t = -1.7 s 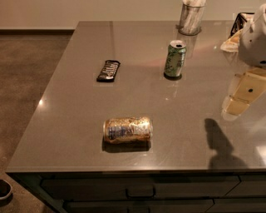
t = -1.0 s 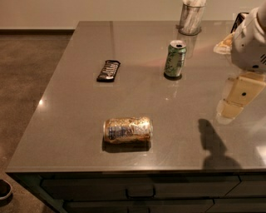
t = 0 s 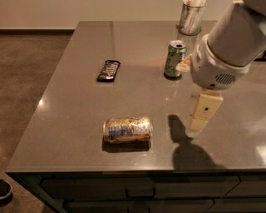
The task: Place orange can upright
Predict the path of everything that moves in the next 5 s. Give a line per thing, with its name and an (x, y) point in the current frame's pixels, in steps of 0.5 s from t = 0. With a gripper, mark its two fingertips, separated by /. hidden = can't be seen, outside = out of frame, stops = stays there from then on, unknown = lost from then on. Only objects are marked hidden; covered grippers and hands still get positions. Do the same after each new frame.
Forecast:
orange can: (128, 130) (128, 130) (128, 130) (128, 130) (128, 130) (128, 130) (128, 130) (127, 130) (126, 131) (131, 118) (136, 106)
robot gripper: (191, 135)/(177, 68) (190, 137)/(175, 69) (183, 148)/(164, 78) (170, 161)/(148, 89) (154, 168)/(135, 97) (140, 169)/(125, 98) (132, 167)/(121, 101) (125, 160)/(121, 106) (119, 148)/(121, 118) (123, 134)/(124, 105) (128, 119)/(127, 92)

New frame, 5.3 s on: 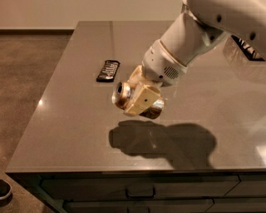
orange can: (138, 101) (136, 98) (135, 99) (136, 96) (139, 94) (143, 91) (146, 91) (147, 91) (146, 91) (145, 92) (147, 94)
robot gripper: (128, 114)/(129, 87) (125, 110)/(127, 84) (123, 109)/(126, 84) (125, 104)/(130, 81) (128, 99)/(135, 78) (132, 95)/(139, 76) (136, 92)/(143, 75) (136, 92)/(144, 75) (135, 92)/(144, 76) (134, 93)/(143, 78) (133, 101)/(147, 73)

